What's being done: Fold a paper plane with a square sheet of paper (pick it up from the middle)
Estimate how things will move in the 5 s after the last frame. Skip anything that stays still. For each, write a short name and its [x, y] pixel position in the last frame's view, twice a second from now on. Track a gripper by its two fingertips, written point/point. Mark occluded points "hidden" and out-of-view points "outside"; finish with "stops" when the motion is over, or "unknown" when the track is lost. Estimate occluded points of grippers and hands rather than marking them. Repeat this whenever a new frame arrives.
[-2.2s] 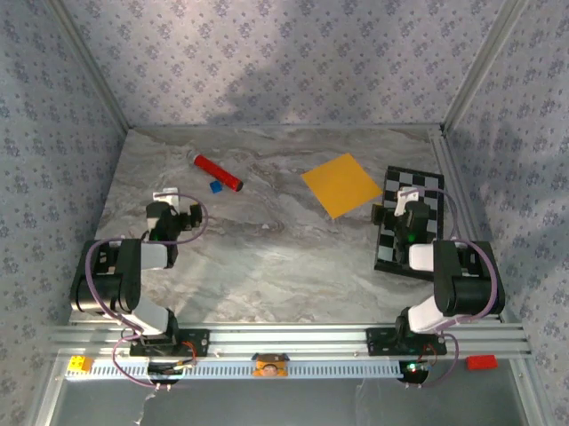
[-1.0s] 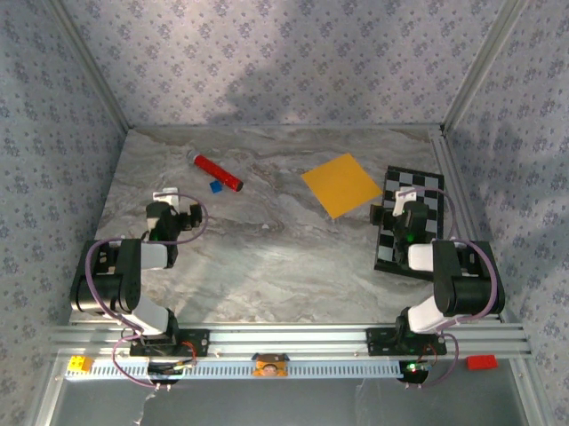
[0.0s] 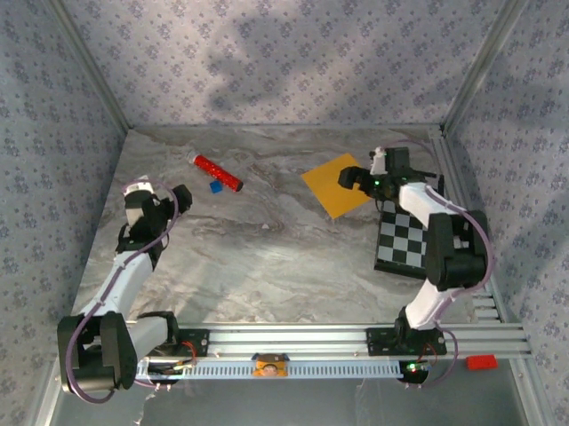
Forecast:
orange square paper sheet: [341, 185] [341, 185] [330, 192] [318, 199] [309, 208] [300, 217] [292, 227] [283, 239] [278, 241] stops
robot's left gripper: [155, 203]/[181, 189] [170, 209]/[194, 196] [173, 211]/[196, 198] [173, 211]/[197, 198] [177, 213]/[200, 201] [183, 212]/[206, 201] [189, 210]/[214, 200] [187, 213]/[213, 203] [189, 215]/[214, 206] [182, 216]/[209, 206] [180, 217]/[208, 207]
robot's right gripper: [341, 178]/[364, 187] [323, 176]/[347, 185] [319, 188]/[344, 196] [302, 205]/[325, 205] [280, 238]/[300, 235] [274, 221]/[300, 223] [279, 232]/[306, 228] [279, 257]/[297, 239] [282, 261]/[292, 238] [264, 240]/[290, 227] [276, 248]/[302, 236]

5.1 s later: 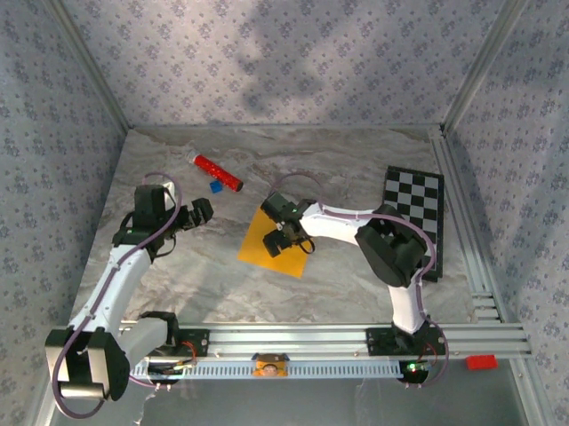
robot's left gripper: [180, 217]/[207, 207] [181, 220]/[208, 210] [190, 217]/[214, 205] [225, 224]/[251, 216] [260, 222]/[283, 219] [273, 231]/[293, 229] [267, 240]/[286, 237] [272, 241]/[292, 238] [269, 242]/[290, 238] [268, 242]/[291, 239] [263, 245]/[287, 244]
robot's right gripper: [276, 248]/[300, 235] [282, 252]/[299, 233] [276, 235]/[299, 220] [318, 217]/[347, 219] [322, 212]/[350, 222] [324, 220]/[351, 231] [316, 223]/[344, 232] [313, 224]/[341, 232] stops

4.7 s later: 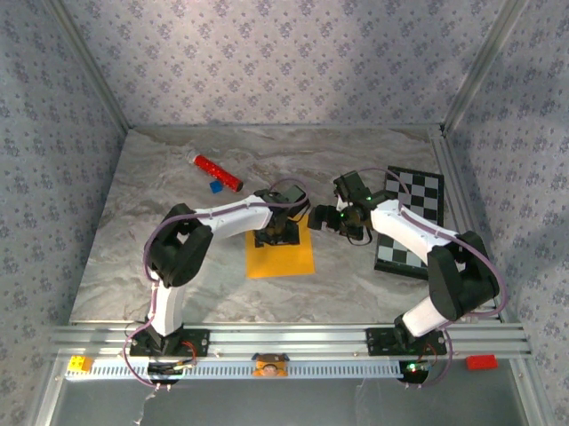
orange square paper sheet: [279, 246] [279, 246] [279, 246] [279, 246] [279, 246] [279, 246] [279, 246] [286, 229] [295, 231] [298, 238] [299, 241]
robot's left gripper: [266, 244]/[289, 242] [264, 244]/[289, 242] [265, 245]/[289, 243] [265, 245]/[289, 244] [265, 245]/[289, 244] [267, 245]/[289, 244] [272, 244]/[283, 243] [280, 227]/[289, 226] [285, 229]/[292, 225] [290, 240]/[297, 236] [285, 240]/[298, 235]
robot's right gripper: [313, 225]/[341, 233] [313, 227]/[341, 235] [313, 228]/[341, 235] [314, 229]/[342, 236] [315, 228]/[343, 236] [315, 228]/[343, 236] [327, 214]/[356, 223] [345, 205]/[373, 219] [326, 206]/[348, 218] [318, 211]/[338, 222] [316, 213]/[336, 225]

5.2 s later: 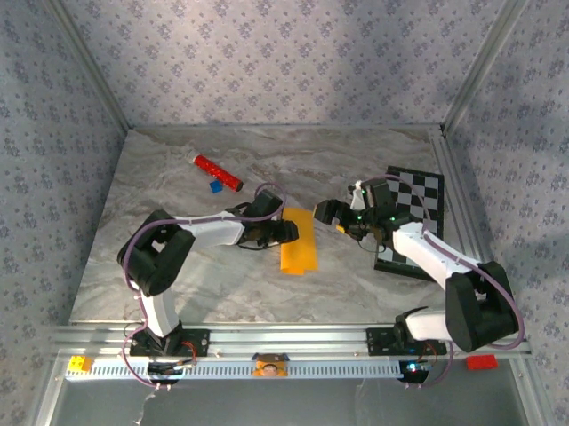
robot's left gripper: [281, 241]/[295, 237] [277, 239]/[289, 236] [273, 240]/[284, 238] stops
robot's right gripper: [315, 214]/[336, 226] [312, 219]/[333, 230] [310, 222]/[331, 233] [310, 223]/[330, 234] [309, 223]/[329, 233] [310, 224]/[328, 233] [310, 224]/[328, 233] [310, 224]/[328, 233] [314, 226]/[324, 232] [314, 230]/[319, 233] [313, 232]/[318, 234]

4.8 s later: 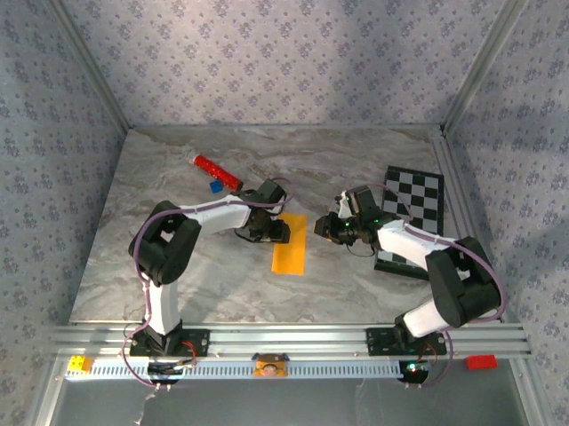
robot's right gripper: [314, 230]/[319, 233] [313, 232]/[318, 235] [312, 233]/[317, 235] [312, 233]/[317, 235] [309, 240]/[309, 240] [308, 239]/[308, 239] [312, 232]/[312, 232] [306, 239]/[306, 240] [298, 242]/[298, 242] stops

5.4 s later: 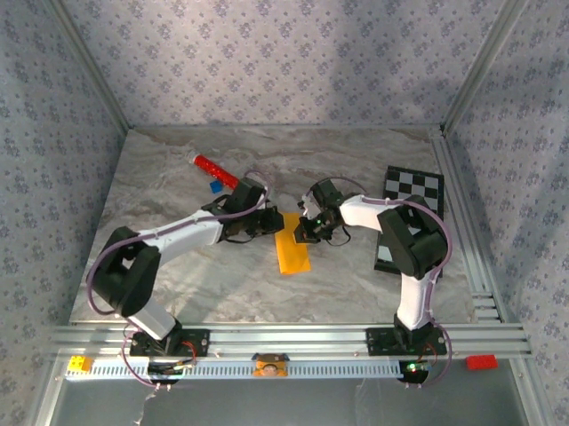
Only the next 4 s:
robot's left gripper: [281, 225]/[283, 225] [287, 237]/[287, 237] [281, 245]/[281, 245] [284, 238]/[284, 238] [281, 251]/[281, 251] [286, 249]/[286, 249] [283, 256]/[283, 256] [287, 255]/[287, 255] [283, 263]/[284, 262]

